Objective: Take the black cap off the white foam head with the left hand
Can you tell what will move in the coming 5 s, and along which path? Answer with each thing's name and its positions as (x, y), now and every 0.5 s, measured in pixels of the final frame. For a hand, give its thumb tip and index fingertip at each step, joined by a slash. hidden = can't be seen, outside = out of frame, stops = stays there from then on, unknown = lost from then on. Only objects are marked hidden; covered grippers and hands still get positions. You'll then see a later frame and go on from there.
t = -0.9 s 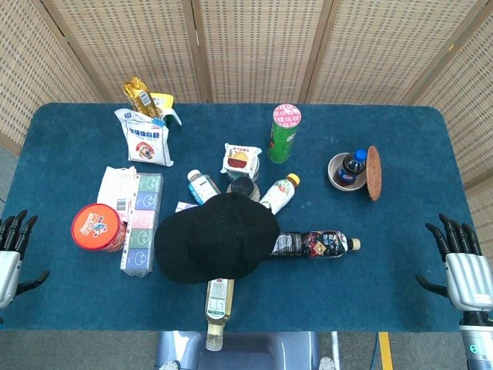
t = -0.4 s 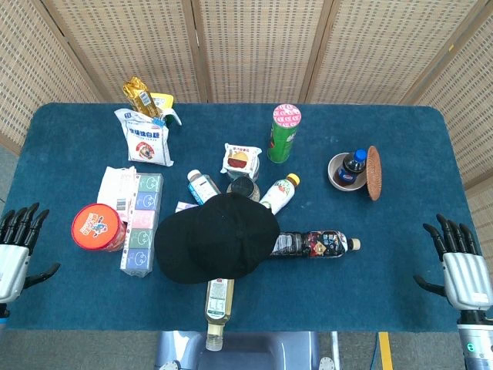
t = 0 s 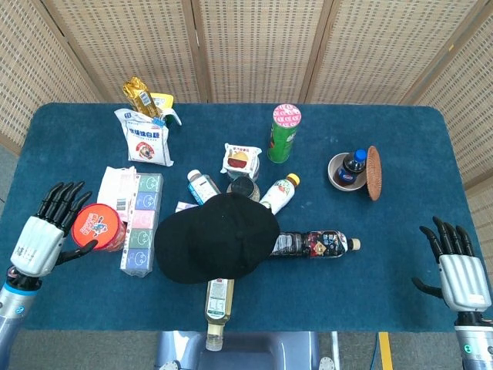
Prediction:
black baseball cap: (217, 238) (217, 238) (217, 238) (217, 238) (216, 238) (211, 232) (212, 212) (204, 178) (151, 145) (138, 167) (164, 177)
left hand: (97, 242)/(91, 193) (126, 246)/(126, 197) (151, 247)/(153, 196) (159, 245)/(168, 192) (158, 242)/(168, 212) (154, 230)/(160, 211) (157, 203)/(163, 181) (140, 182)/(146, 155) (91, 166)/(93, 140) (84, 184)/(86, 161) (113, 198)/(97, 152)
right hand: (412, 278)/(421, 227) (412, 278)/(421, 227) (410, 280)/(417, 229) (409, 280)/(415, 229) (409, 281)/(415, 230) (408, 281)/(414, 230) (408, 281)/(414, 230) (408, 281)/(414, 230) (407, 283)/(412, 232) (404, 286)/(408, 234) (404, 285)/(408, 234)

